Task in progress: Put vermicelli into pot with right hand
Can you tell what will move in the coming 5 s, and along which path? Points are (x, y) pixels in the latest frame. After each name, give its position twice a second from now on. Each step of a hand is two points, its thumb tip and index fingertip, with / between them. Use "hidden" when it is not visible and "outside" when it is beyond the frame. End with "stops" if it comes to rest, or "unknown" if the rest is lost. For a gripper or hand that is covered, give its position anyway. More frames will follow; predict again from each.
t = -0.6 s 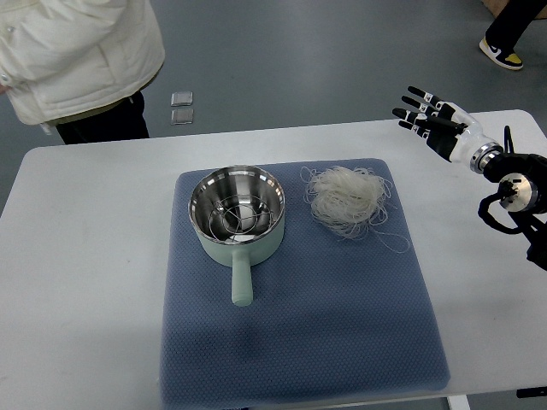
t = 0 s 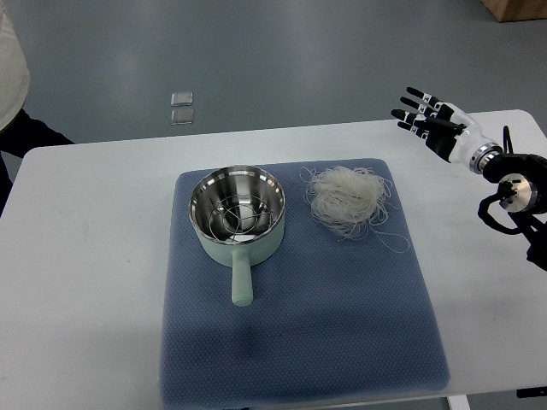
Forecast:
white vermicelli bundle: (348, 200) (348, 200) (348, 200) (348, 200) (348, 200) (347, 201) (340, 195) (294, 155) (250, 136) (221, 193) (230, 202)
black and white robot hand: (392, 113)/(408, 90) (391, 117)/(405, 91) (390, 122)/(402, 93) (376, 152)/(372, 113) (357, 194)/(332, 146) (356, 207)/(332, 175) (344, 184)/(329, 164) (297, 137)/(281, 115) (252, 113)/(234, 89) (230, 162)/(205, 132) (280, 133)/(254, 71)

